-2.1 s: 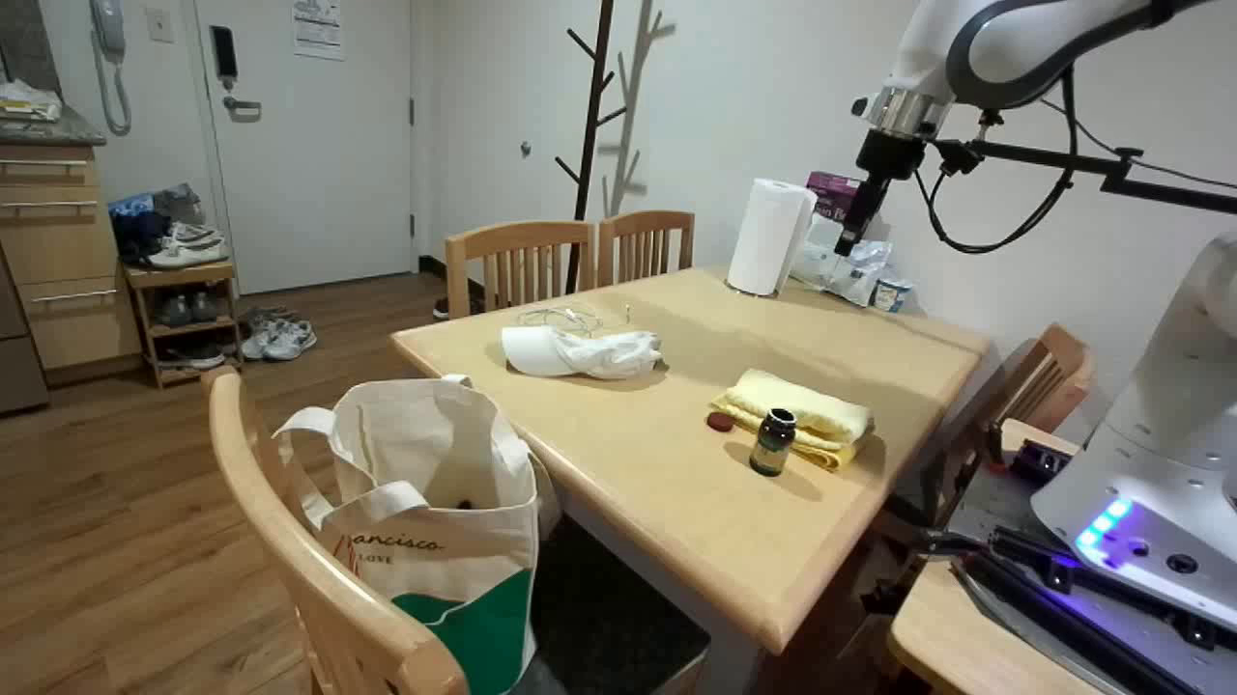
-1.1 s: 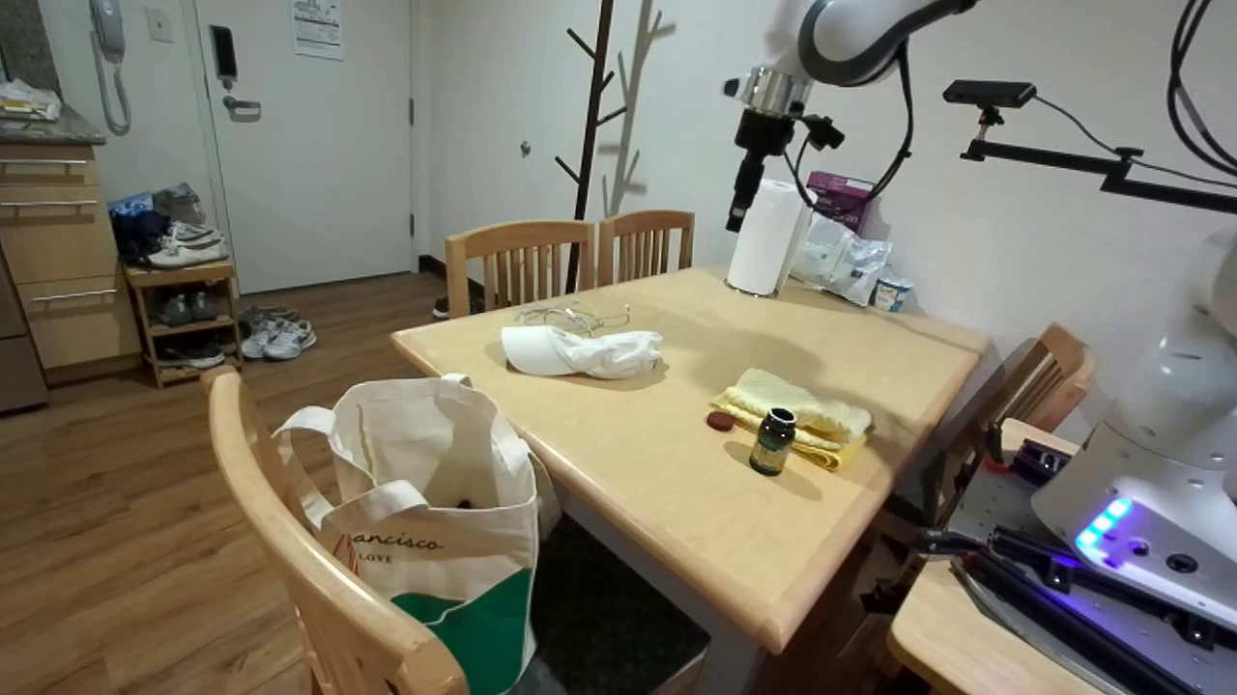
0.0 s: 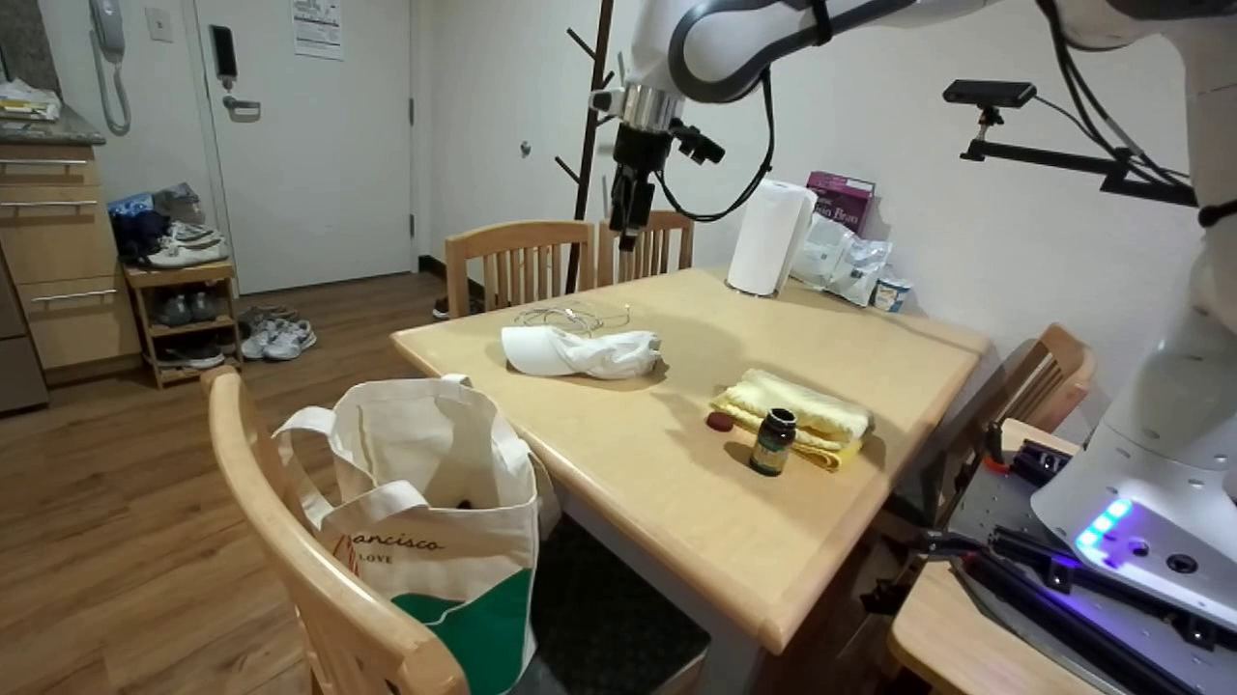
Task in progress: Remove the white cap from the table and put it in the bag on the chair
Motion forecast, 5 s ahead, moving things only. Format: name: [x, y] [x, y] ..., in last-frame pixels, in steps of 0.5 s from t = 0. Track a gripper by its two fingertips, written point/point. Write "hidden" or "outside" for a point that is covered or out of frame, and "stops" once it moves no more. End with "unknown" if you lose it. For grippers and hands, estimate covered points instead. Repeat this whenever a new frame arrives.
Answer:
gripper: [616, 230]/[625, 249] [605, 238]/[623, 266] [591, 254]/[614, 283] [594, 285]/[612, 322] [596, 322]/[610, 363] [592, 310]/[601, 356] [591, 321]/[597, 367] [587, 316]/[588, 362] [590, 349]/[592, 396] [598, 351]/[598, 376] [596, 367]/[596, 371]

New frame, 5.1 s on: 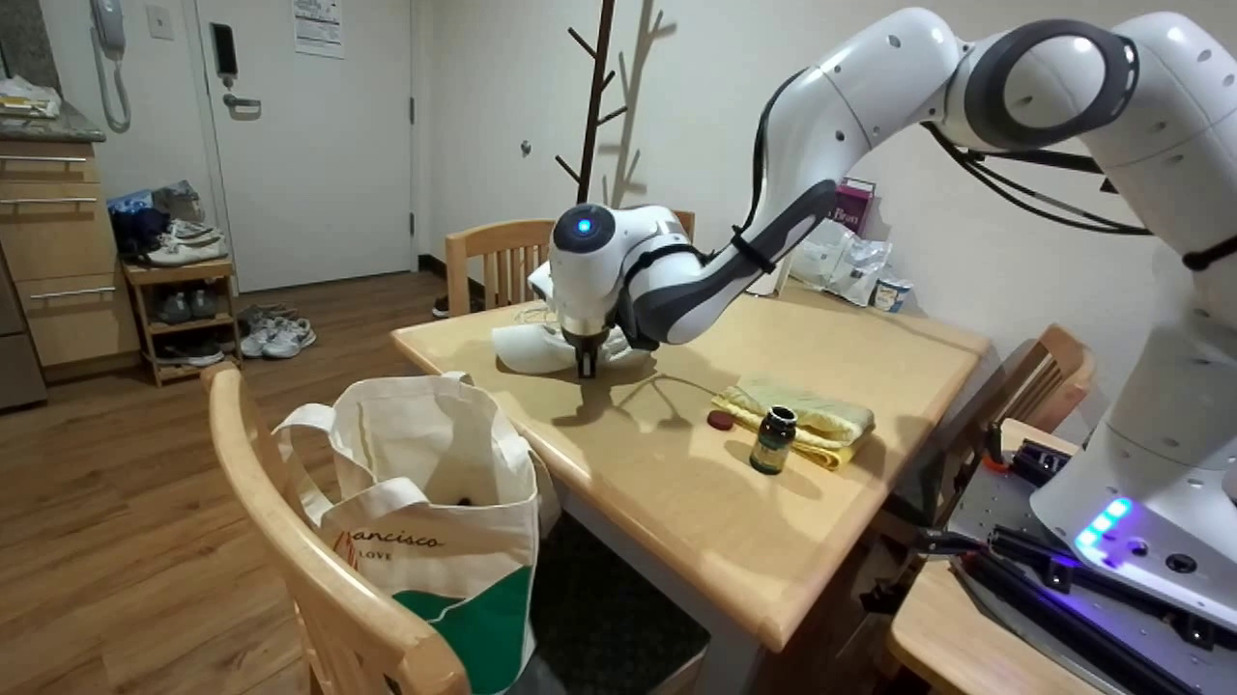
white cap: [572, 347] [552, 291] [496, 277] [438, 266] [379, 255] [345, 287] [330, 320] [344, 353] [368, 391] [410, 454] hidden
gripper: [587, 363]/[587, 367] [573, 295]/[574, 297] [571, 273]/[572, 276] [527, 274]/[529, 277] [428, 263]/[432, 267] [411, 278]/[414, 282] [372, 356]/[375, 359] [377, 398]/[379, 402] [410, 391]/[412, 395] [428, 373]/[440, 399] [452, 319]/[466, 360]

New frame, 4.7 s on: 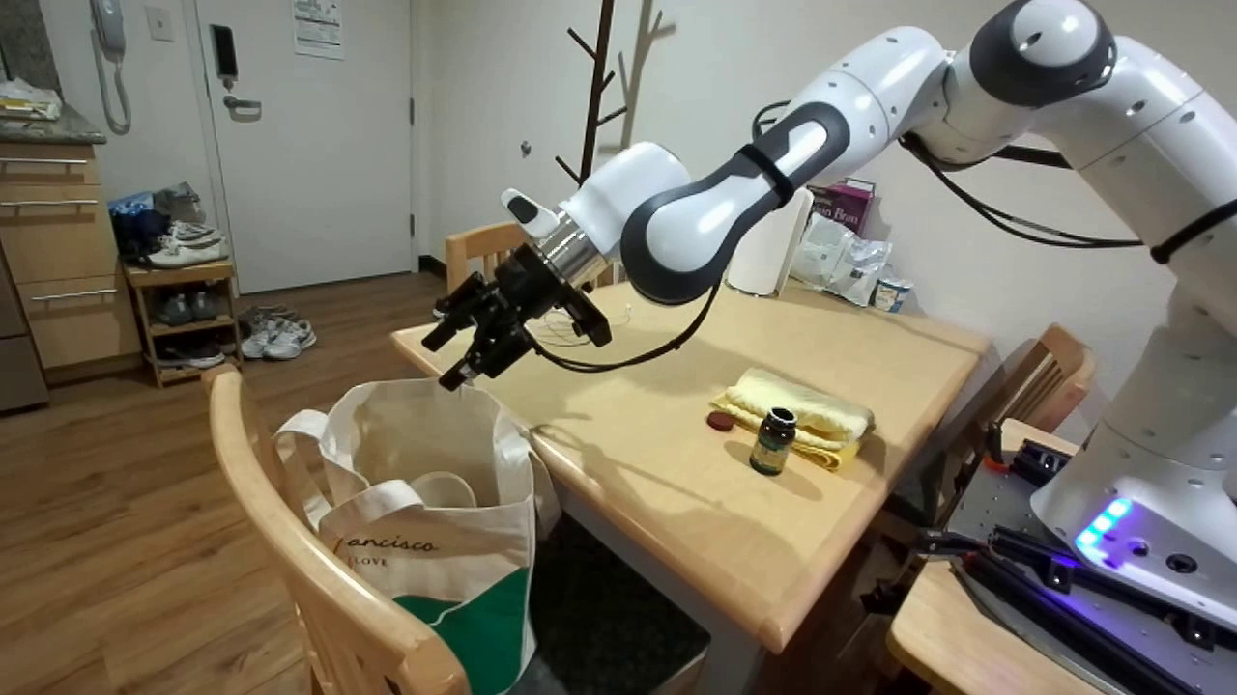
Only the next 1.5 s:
gripper: [428, 350]/[444, 385] [484, 293]/[496, 333] [566, 305]/[580, 345] [619, 333]/[636, 371]

